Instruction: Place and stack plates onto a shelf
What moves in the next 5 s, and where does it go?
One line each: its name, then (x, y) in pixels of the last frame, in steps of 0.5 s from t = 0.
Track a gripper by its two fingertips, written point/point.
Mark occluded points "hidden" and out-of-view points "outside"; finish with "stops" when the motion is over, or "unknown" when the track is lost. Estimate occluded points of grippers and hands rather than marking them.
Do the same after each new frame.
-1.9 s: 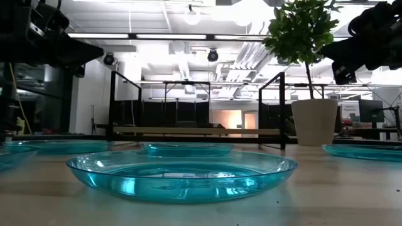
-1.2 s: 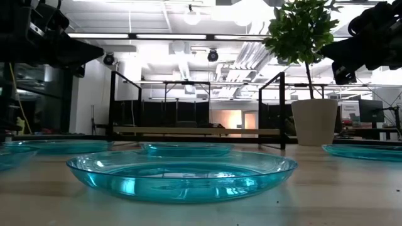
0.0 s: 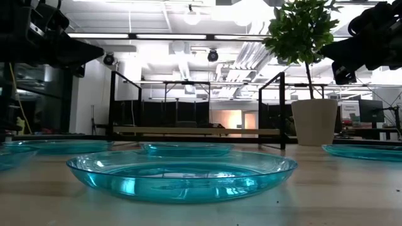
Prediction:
translucent teal plate: (187, 149) (187, 149) (187, 149) (187, 149) (187, 149) (187, 149) (187, 149) (185, 149) (188, 146) (199, 146) (204, 150)
robot's right gripper: (322, 53)/(322, 53) (322, 53)/(322, 53) (322, 53)/(322, 53) (313, 30)/(313, 30) (285, 15)/(285, 15) (244, 63)/(245, 65) (238, 133)/(247, 140) (218, 145)/(228, 153) (221, 153)/(222, 154) (227, 89)/(227, 89) (245, 123)/(246, 123)

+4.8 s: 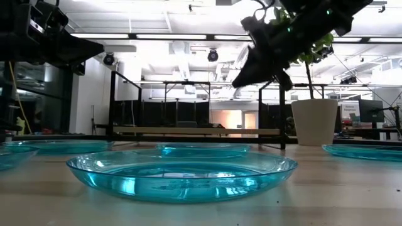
translucent teal plate: (203, 150) (204, 150) (203, 150) (201, 150) (196, 135) (188, 94) (170, 95) (164, 108) (160, 119) (157, 122) (157, 124)
robot's right gripper: (234, 88)/(234, 88) (244, 135)/(251, 140) (219, 144)/(232, 151) (218, 151)/(220, 152) (216, 116)/(216, 116) (209, 81)/(209, 81) (189, 79)/(189, 79) (186, 106)/(186, 106) (183, 111)/(183, 111) (179, 106)/(185, 110) (190, 115)/(190, 115)

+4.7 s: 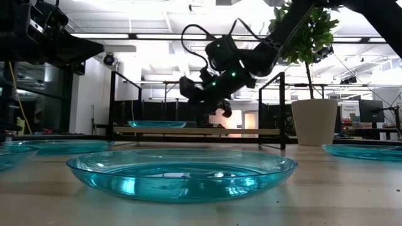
robot's left gripper: (104, 50)/(104, 50) (104, 50)/(104, 50) (104, 50)/(104, 50) (104, 50)/(104, 50) (104, 50)/(104, 50) (104, 50)/(104, 50) (104, 46)/(104, 46) (105, 48)/(105, 47) (117, 55)/(113, 49) (119, 67)/(111, 61) (102, 114)/(98, 118)
robot's right gripper: (185, 112)/(191, 115) (195, 114)/(195, 114) (194, 127)/(194, 127) (187, 124)/(187, 124) (186, 120)/(186, 120) (210, 108)/(210, 108) (223, 36)/(223, 36) (223, 40)/(223, 40) (223, 40)/(223, 40) (223, 46)/(223, 46) (223, 46)/(223, 46)

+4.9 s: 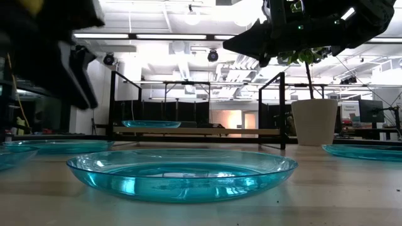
translucent teal plate: (58, 147) (58, 147) (58, 147) (58, 147) (60, 147) (78, 144) (126, 98) (172, 70) (208, 81) (223, 104) (221, 118)
robot's left gripper: (99, 105)/(91, 107) (96, 123)/(94, 131) (97, 134)/(97, 143) (93, 138)/(93, 145) (96, 142)/(97, 148) (93, 141)/(93, 141) (117, 70)/(117, 70) (174, 49)/(174, 49) (206, 80)/(206, 80) (227, 104)/(227, 104) (222, 117)/(222, 117)
robot's right gripper: (223, 46)/(223, 46) (223, 48)/(223, 48) (223, 48)/(223, 48) (223, 48)/(223, 48) (224, 50)/(224, 50) (224, 50)/(224, 50) (224, 50)/(224, 50) (230, 15)/(230, 15) (235, 7)/(235, 7) stops

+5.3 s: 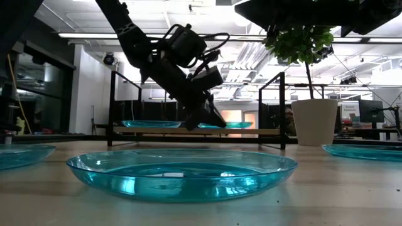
translucent teal plate: (152, 124) (152, 124) (152, 124) (152, 124) (153, 124) (156, 124) (161, 124) stops
robot's left gripper: (224, 125)/(224, 125) (225, 121)/(226, 124) (206, 105)/(207, 112) (179, 98)/(181, 101) (174, 118)/(174, 118) (176, 126)/(176, 126) (181, 123)/(181, 123) (188, 78)/(188, 78) (171, 26)/(171, 26) (167, 11)/(167, 11) (167, 11)/(167, 11)
robot's right gripper: (234, 10)/(234, 10) (234, 10)/(234, 10) (234, 11)/(234, 11) (234, 12)/(234, 12) (233, 17)/(233, 17) (233, 20)/(233, 20) (233, 19)/(233, 19) (233, 23)/(233, 23) (241, 68)/(241, 76) (228, 117)/(236, 136) (224, 149)/(234, 165)

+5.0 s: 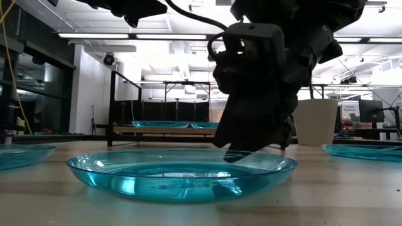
translucent teal plate: (182, 175) (180, 138) (177, 101) (175, 64) (196, 70) (219, 99) (220, 122) stops
robot's left gripper: (167, 11)/(167, 11) (167, 11)/(167, 11) (168, 12)/(168, 12) outside outside outside outside outside (165, 0)/(165, 0) (165, 2)/(165, 2) (158, 19)/(158, 19)
robot's right gripper: (224, 149)/(234, 165) (234, 170)/(235, 171) (229, 128)/(229, 128) (208, 63)/(208, 63) (219, 62)/(219, 62) (232, 74)/(232, 74) (228, 87)/(228, 87) (216, 84)/(216, 84) (203, 67)/(203, 67) (217, 32)/(217, 32) (216, 28)/(216, 28)

